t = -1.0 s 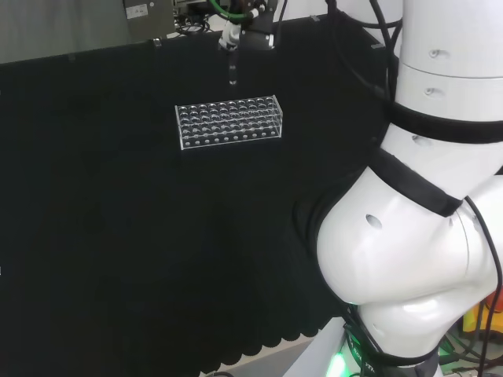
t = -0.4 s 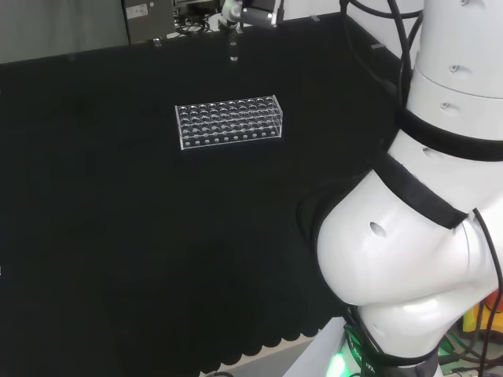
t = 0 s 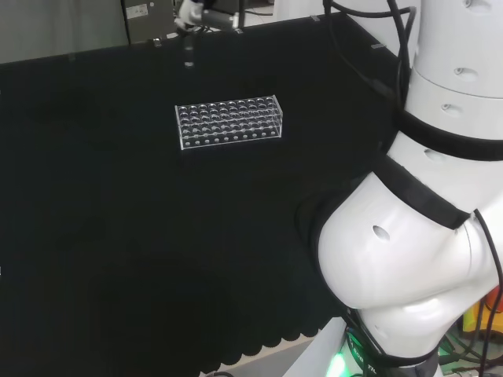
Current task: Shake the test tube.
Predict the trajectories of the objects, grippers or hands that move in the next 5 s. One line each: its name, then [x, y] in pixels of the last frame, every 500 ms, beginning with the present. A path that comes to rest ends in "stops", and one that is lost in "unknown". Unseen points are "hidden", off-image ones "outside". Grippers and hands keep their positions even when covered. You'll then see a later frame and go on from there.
clear test tube: [189, 49] [159, 55] [205, 45] [269, 31] [315, 25] [328, 25] [233, 36] [155, 58] [201, 54] [242, 47] [253, 44]
robot's hand: [194, 29] [153, 35] [202, 33] [278, 11] [322, 7] [340, 7] [239, 17] [151, 40] [200, 36] [266, 27] [254, 27]

